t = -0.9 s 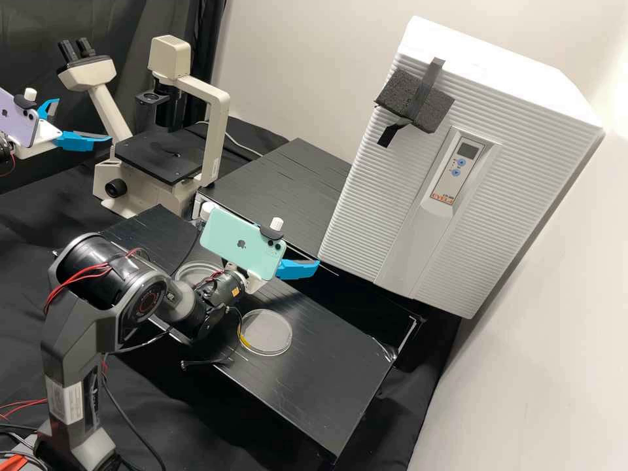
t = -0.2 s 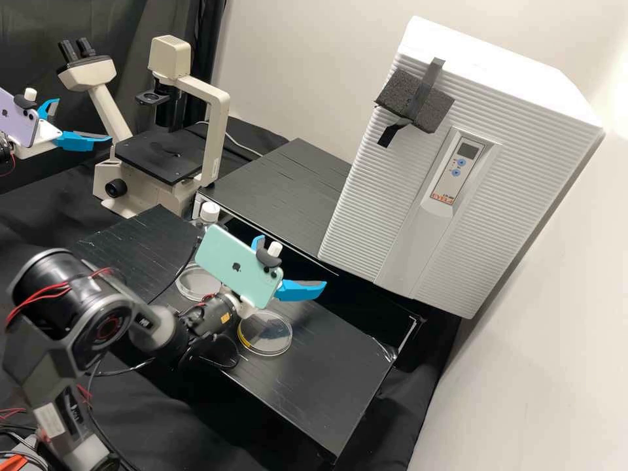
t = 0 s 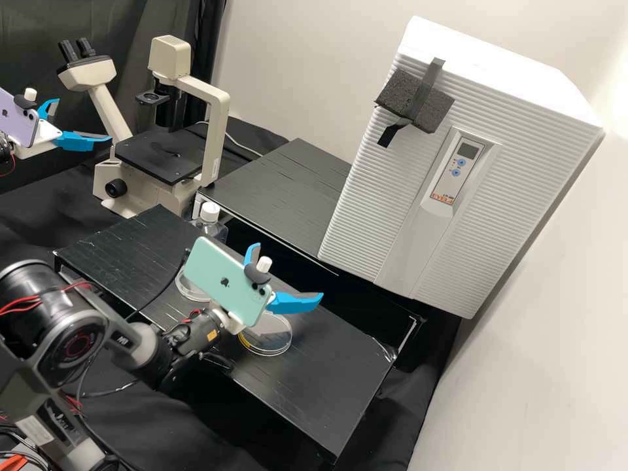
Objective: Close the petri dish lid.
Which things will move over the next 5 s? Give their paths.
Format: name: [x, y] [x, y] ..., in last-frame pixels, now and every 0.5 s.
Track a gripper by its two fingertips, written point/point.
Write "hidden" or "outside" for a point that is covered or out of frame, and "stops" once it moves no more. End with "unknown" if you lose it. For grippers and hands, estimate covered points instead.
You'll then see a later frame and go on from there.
clear petri dish lid: [265, 332] [265, 332] [265, 332] [265, 332] [265, 332] [265, 332] [265, 332] [266, 332] [257, 317] [234, 281] [214, 264]
robot's right gripper: [318, 301]/[253, 248] [315, 329]/[250, 271] [305, 331]/[234, 280] [302, 350]/[230, 304] [297, 345]/[223, 304] [287, 344]/[231, 308] [291, 350]/[236, 310] [294, 351]/[241, 311] [294, 346]/[240, 306] [276, 292]/[218, 254] [234, 273]/[174, 239]

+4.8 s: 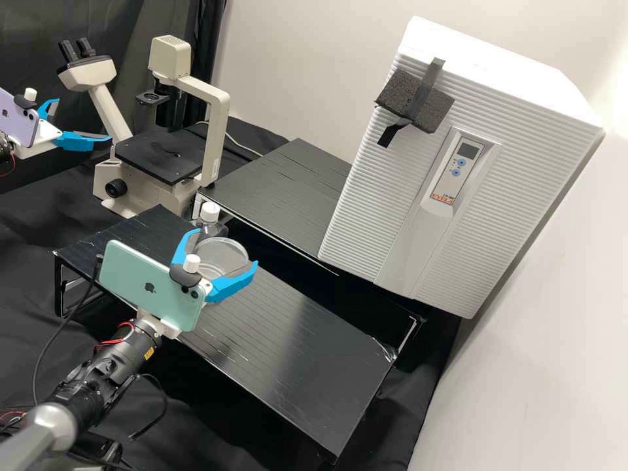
clear petri dish lid: [220, 259] [204, 272] [198, 276] [199, 276] [205, 279] [208, 280] [204, 278] [201, 277] [196, 275] [195, 276] [200, 278]
robot's right gripper: [254, 275]/[193, 238] [223, 281]/[165, 253] [225, 281]/[168, 253] [226, 280]/[170, 252] [235, 285]/[180, 254] [239, 286]/[185, 255] [233, 282]/[177, 250] [235, 285]/[180, 253] [219, 282]/[163, 252] [221, 284]/[165, 254] [229, 289]/[174, 256]

